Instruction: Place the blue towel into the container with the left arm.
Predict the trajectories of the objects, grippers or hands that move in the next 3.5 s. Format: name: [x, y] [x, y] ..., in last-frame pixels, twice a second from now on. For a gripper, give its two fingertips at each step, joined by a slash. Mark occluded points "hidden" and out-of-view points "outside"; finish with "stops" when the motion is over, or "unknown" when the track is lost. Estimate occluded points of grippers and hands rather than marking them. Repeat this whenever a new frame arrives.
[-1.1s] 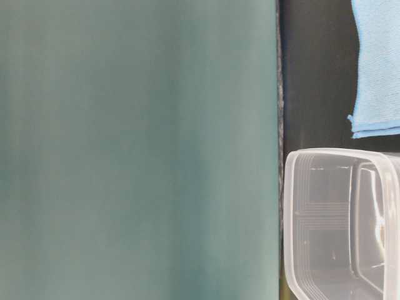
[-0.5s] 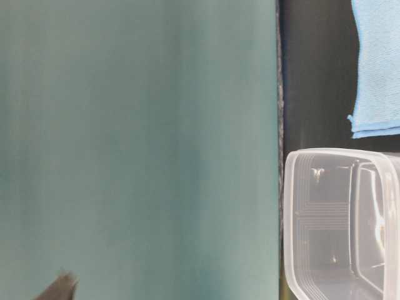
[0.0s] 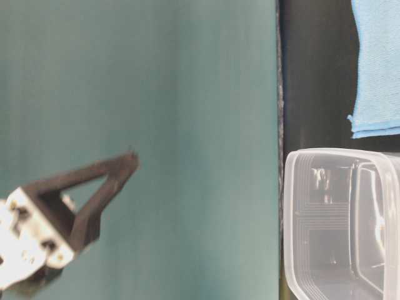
blue towel: [379, 67] [379, 67] [379, 67] [380, 65] [283, 79] [252, 120] [302, 171] [352, 221]
black robot gripper: [137, 162]/[132, 154] [224, 75]/[219, 66] [397, 27]/[393, 17] [399, 37]/[399, 21] [277, 58]/[275, 50] [207, 108]/[204, 100] [215, 165]/[213, 156] [224, 222]/[221, 212]

